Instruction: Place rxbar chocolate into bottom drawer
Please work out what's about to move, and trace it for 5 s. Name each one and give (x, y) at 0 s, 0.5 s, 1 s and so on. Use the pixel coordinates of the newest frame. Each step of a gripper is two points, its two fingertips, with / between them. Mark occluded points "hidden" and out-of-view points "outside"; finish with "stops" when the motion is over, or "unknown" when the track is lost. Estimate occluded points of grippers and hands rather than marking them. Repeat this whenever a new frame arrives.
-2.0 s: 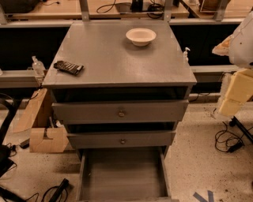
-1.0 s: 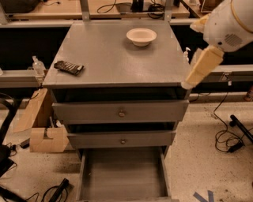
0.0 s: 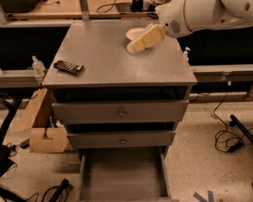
robot gripper with yellow fingers: (130, 50)/(132, 43) (123, 51)/(126, 44) (107, 52)/(108, 47) (90, 55)/(91, 50) (77, 61)/(79, 55) (67, 67)/(70, 60) (62, 75)/(66, 66) (65, 78)/(70, 67) (65, 76)/(70, 66) (66, 74)/(70, 66) (65, 73)/(70, 66)

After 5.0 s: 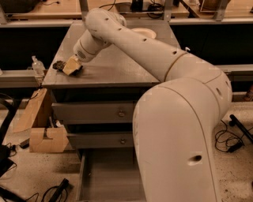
dark rxbar chocolate bar: (68, 68) (66, 66) (65, 64) (69, 73) (86, 88) (108, 106) (124, 124) (123, 127) (126, 138) (131, 151) (134, 158)
robot gripper with yellow fingers: (65, 73)/(70, 66) (64, 72)/(68, 64) (63, 71)/(67, 62) (69, 81)/(72, 70) (86, 96)/(89, 84) (108, 115)/(111, 102) (124, 133)/(128, 120) (123, 135)/(126, 122) (126, 146)/(129, 133) (131, 158)/(134, 146) (134, 165)/(137, 153)

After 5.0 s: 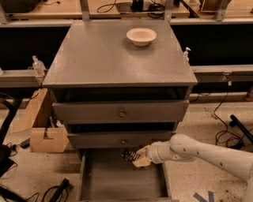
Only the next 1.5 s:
dark rxbar chocolate bar: (134, 158) (136, 161) stops
robot gripper with yellow fingers: (134, 165)/(137, 153) (136, 167)/(138, 157) (136, 170)/(139, 160) (136, 169)/(139, 159)

